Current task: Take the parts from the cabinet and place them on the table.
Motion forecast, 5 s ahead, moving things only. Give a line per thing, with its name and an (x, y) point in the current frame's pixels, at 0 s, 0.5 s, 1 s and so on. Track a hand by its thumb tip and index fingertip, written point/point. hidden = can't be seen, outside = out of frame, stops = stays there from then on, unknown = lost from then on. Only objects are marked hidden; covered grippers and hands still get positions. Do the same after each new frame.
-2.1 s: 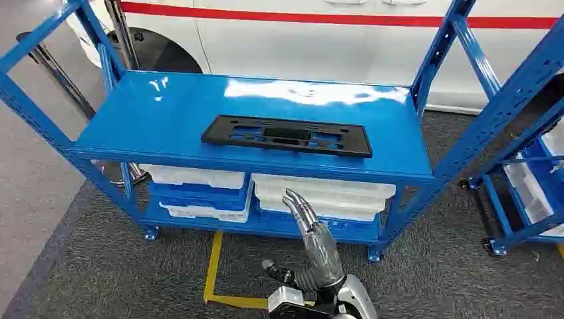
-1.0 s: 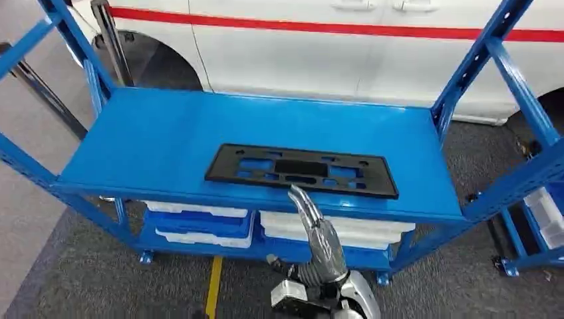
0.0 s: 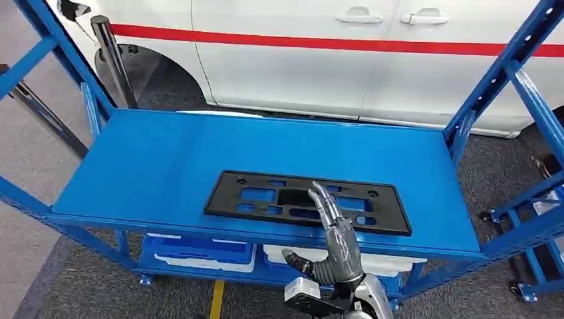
black plastic license plate holder: (308, 203) (314, 203) (304, 204) (309, 201) (292, 199) (297, 200) (289, 199) (293, 197) (302, 194) (314, 194) (311, 198)
right robot hand: (285, 252)/(309, 191) (304, 248)/(324, 189) (323, 244)/(343, 185) (318, 240)/(308, 185) (313, 246)/(293, 193) (310, 241)/(289, 189) (323, 235)/(304, 183) (344, 226)/(332, 175) (363, 217)/(358, 169) (372, 214)/(370, 172) (373, 206)/(373, 188)

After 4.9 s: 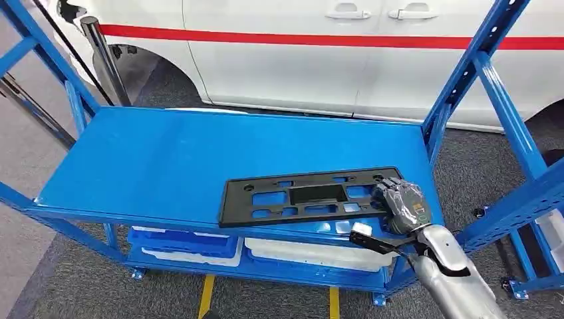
black plastic license plate holder: (315, 197) (294, 205) (275, 215) (224, 266) (203, 276) stops
right robot hand: (375, 204)/(375, 186) (364, 212)/(366, 195) (357, 220)/(354, 203) (328, 257)/(323, 239) (315, 266)/(306, 246) (313, 266)/(302, 245) (314, 265)/(303, 243) (313, 264)/(302, 241) (312, 264)/(300, 243) stops

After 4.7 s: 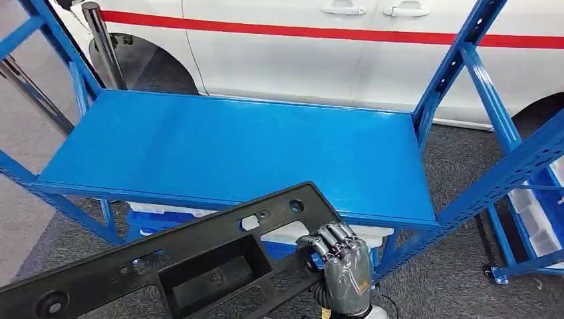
black plastic license plate holder: (203, 277) (202, 277) (201, 278) (201, 278) (202, 278) (204, 279) (206, 279) (208, 279) (213, 278) (219, 276) (231, 275)
right robot hand: (309, 263)/(297, 241) (309, 263)/(297, 240) (309, 263)/(297, 240) (309, 263)/(298, 239) (311, 263)/(300, 239) (313, 263)/(303, 240) (315, 264)/(305, 241) (317, 265)/(307, 241) (321, 267)/(311, 244) (325, 270)/(315, 246) (336, 272)/(325, 249)

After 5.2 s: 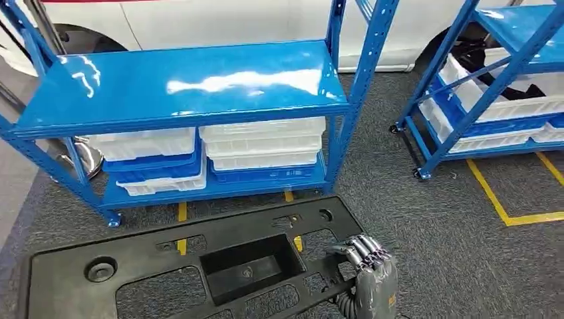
black plastic license plate holder: (234, 275) (238, 273) (242, 273) (248, 271) (258, 270) (269, 268) (285, 266) (306, 264) (328, 262) (340, 261) (347, 262)
right robot hand: (339, 272)/(328, 249) (343, 272)/(330, 249) (345, 273)/(334, 251) (352, 274)/(341, 251) (360, 275)/(349, 253) (370, 275)/(360, 253) (386, 276)/(377, 253) (410, 279)/(402, 256) (433, 282)/(427, 260) (446, 284)/(441, 261) (452, 285)/(446, 262)

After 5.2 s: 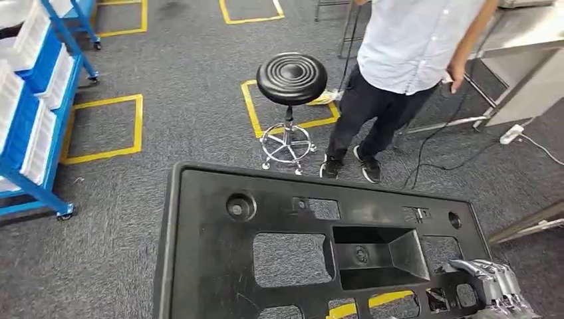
black plastic license plate holder: (349, 263) (352, 264) (355, 266) (356, 266) (356, 266) (356, 265) (350, 264) (343, 263) (337, 262) (331, 261) (331, 260)
right robot hand: (454, 286)/(449, 263) (458, 287)/(452, 264) (459, 289)/(453, 266) (459, 289)/(453, 266) (458, 289)/(452, 266) (456, 288)/(450, 265) (450, 286)/(443, 264) (441, 283)/(434, 261) (436, 282)/(428, 260) (430, 281)/(422, 258) (430, 280)/(421, 257)
human hand: (449, 81)/(453, 93) (399, 64)/(405, 75) (350, 56)/(357, 66) (300, 51)/(308, 60) (251, 51)/(260, 59) (194, 58)/(205, 65) (146, 67)/(158, 74) (97, 87)/(112, 91) (82, 94)/(97, 98) (67, 101)/(81, 105) (60, 102)/(75, 107)

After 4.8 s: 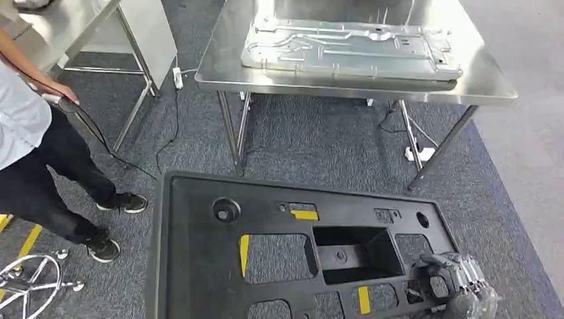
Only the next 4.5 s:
black plastic license plate holder: (330, 261) (333, 259) (325, 259) (321, 260) (320, 260) (318, 259) (317, 258) (317, 257) (319, 256) (321, 255)
right robot hand: (429, 280)/(420, 257) (432, 279)/(422, 256) (424, 278)/(415, 256) (421, 279)/(412, 256) (420, 279)/(411, 256) (418, 278)/(409, 256) (418, 278)/(408, 255) (417, 277)/(407, 254) (419, 275)/(408, 253) (420, 273)/(409, 251)
human hand: (64, 99)/(78, 104) (55, 106)/(70, 112) (49, 109)/(63, 115) (44, 119)/(59, 124) (29, 131)/(45, 136) (24, 139)/(40, 144) (12, 153)/(26, 157) (3, 165)/(14, 168) outside outside

